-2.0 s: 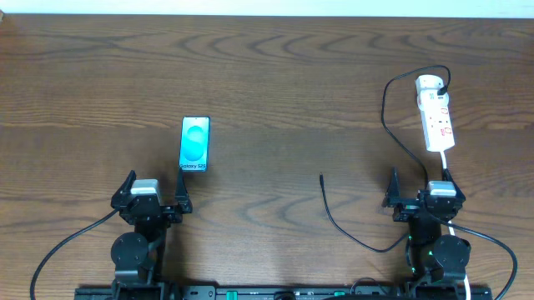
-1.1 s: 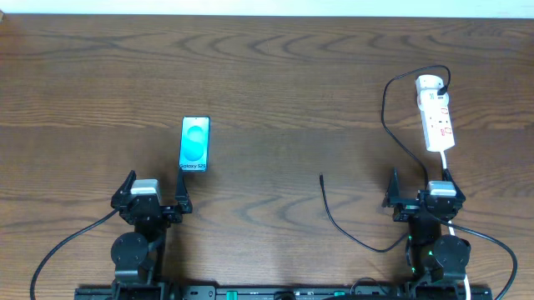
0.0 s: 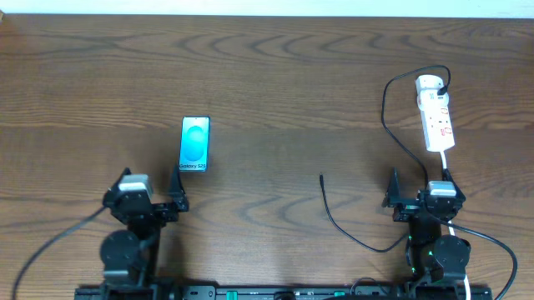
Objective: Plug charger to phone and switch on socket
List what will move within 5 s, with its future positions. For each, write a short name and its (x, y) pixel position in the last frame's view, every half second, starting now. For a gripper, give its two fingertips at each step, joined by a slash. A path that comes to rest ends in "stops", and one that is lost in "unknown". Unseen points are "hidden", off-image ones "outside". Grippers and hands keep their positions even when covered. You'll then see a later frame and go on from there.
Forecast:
robot's left gripper: (131, 169)/(176, 167) (116, 105)/(167, 102) (155, 106)/(194, 102) (160, 106)/(200, 101) (166, 121)/(204, 117) (173, 141)/(209, 138) (173, 147)/(210, 144) (172, 144)/(208, 140) (179, 141)/(215, 140) (177, 144)/(214, 143) (178, 147)/(214, 146)

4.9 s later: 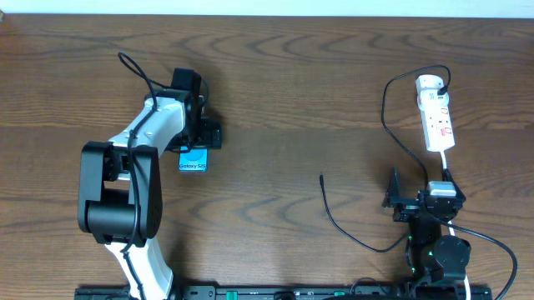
blue Galaxy phone: (194, 144) (194, 144) (194, 144) (194, 144) (197, 144) (197, 144) (197, 144) (197, 146) (196, 138) (204, 118) (219, 102)
robot's left gripper: (178, 146)/(214, 145) (178, 145)/(214, 145) (178, 145)/(214, 145) (178, 145)/(215, 144) (183, 145)/(210, 144) (184, 145)/(209, 144) (184, 145)/(209, 144) (184, 145)/(209, 144) (182, 145)/(208, 145) (192, 120)/(217, 111) (219, 113)/(224, 84)

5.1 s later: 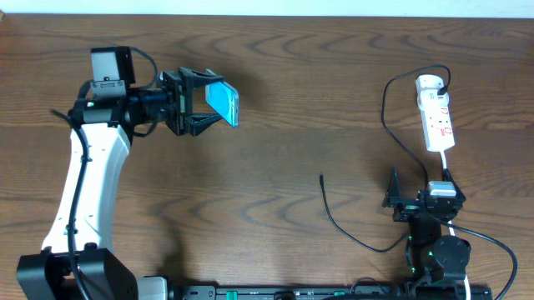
blue Galaxy phone: (222, 98) (223, 87) (219, 88) (195, 133) (189, 152) (188, 157) (188, 157) (189, 157) (193, 157) (198, 156) (207, 154)
robot's left gripper: (222, 112)/(223, 81) (227, 104)/(221, 70) (222, 103)/(217, 70) (186, 146)/(195, 118) (175, 162)/(191, 139) (175, 168)/(192, 146) (175, 168)/(192, 146) (175, 168)/(192, 146) (180, 168)/(193, 144) (190, 170)/(199, 143) (206, 168)/(209, 141)
robot's right gripper: (395, 169)/(443, 170) (395, 169)/(443, 170) (395, 169)/(443, 170) (395, 169)/(443, 170) (395, 169)/(443, 170) (396, 166)/(445, 167) (384, 156)/(431, 149) (345, 87)/(372, 85) (280, 104)/(297, 124) (239, 129)/(259, 140) (237, 122)/(255, 134)

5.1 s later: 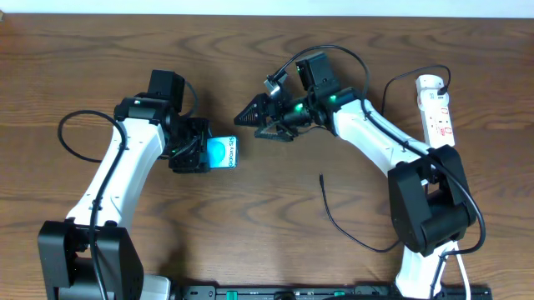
blue Galaxy phone: (209, 153) (212, 153) (216, 155) (218, 157) stops
robot's left gripper: (207, 168)/(209, 141) (212, 168)/(212, 141) (216, 169)/(214, 142) (219, 170)/(217, 143) (219, 173)/(217, 146) stops
robot's right gripper: (235, 122)/(254, 134) (224, 134)/(242, 144) (217, 144)/(233, 151) (215, 148)/(229, 154) (213, 154)/(223, 158) (215, 159)/(226, 163) (217, 158)/(227, 161) (218, 157)/(225, 159) (218, 157)/(224, 159) stops

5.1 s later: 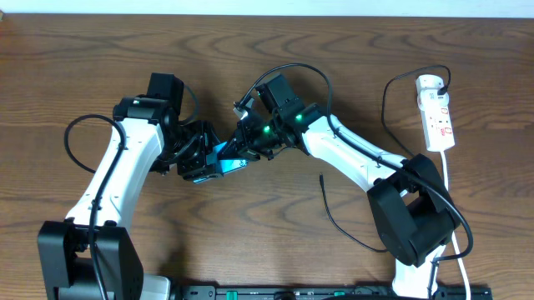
blue Galaxy phone: (219, 159) (224, 155) (229, 150) (244, 110) (241, 60) (221, 45) (212, 51) (210, 51) (209, 52) (209, 52) (189, 54)
robot's left gripper: (221, 174)/(219, 148) (221, 174)/(219, 137) (216, 152)/(218, 114) (208, 92)/(209, 55) (212, 76)/(214, 44) (213, 67)/(218, 35) (203, 50)/(205, 33) (202, 41)/(202, 37) (201, 40)/(201, 38) (200, 39)/(200, 38) (183, 41)/(183, 40)
robot's right gripper: (221, 157)/(221, 157) (221, 156)/(221, 156) (225, 153)/(225, 153) (256, 110)/(257, 110) (257, 43)/(257, 43) (219, 50)/(219, 51) (217, 51)/(217, 51) (214, 53)/(214, 54) (213, 53)/(213, 54) (207, 46)/(208, 70) (243, 27)/(245, 55)

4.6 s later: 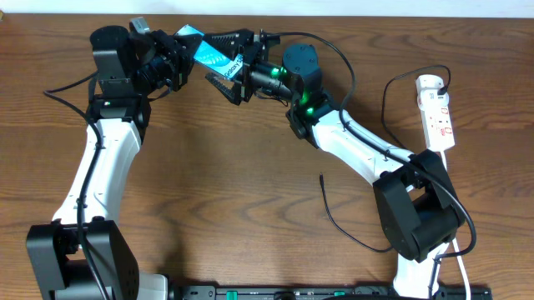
blue Galaxy phone: (209, 52) (184, 54) (177, 58) (182, 66) (190, 74) (198, 82) stops
black charger cable: (392, 162) (392, 162) (392, 162) (392, 162) (392, 162) (392, 162) (392, 162) (392, 162) (392, 162) (392, 162) (387, 150)
robot's left gripper: (200, 39)/(200, 38) (172, 43)/(172, 42) (164, 46)/(164, 45) (177, 62)/(177, 60) (190, 66)/(191, 65) (191, 69)/(191, 68) stops
robot's right gripper: (207, 40)/(208, 75) (260, 25)/(263, 54) (326, 84)/(345, 114) (331, 127)/(370, 137) (317, 157)/(357, 160) (303, 174)/(339, 174) (307, 184)/(338, 184) (313, 185)/(329, 186) (320, 185)/(324, 185) (322, 185)/(322, 185) (316, 143)/(316, 143)

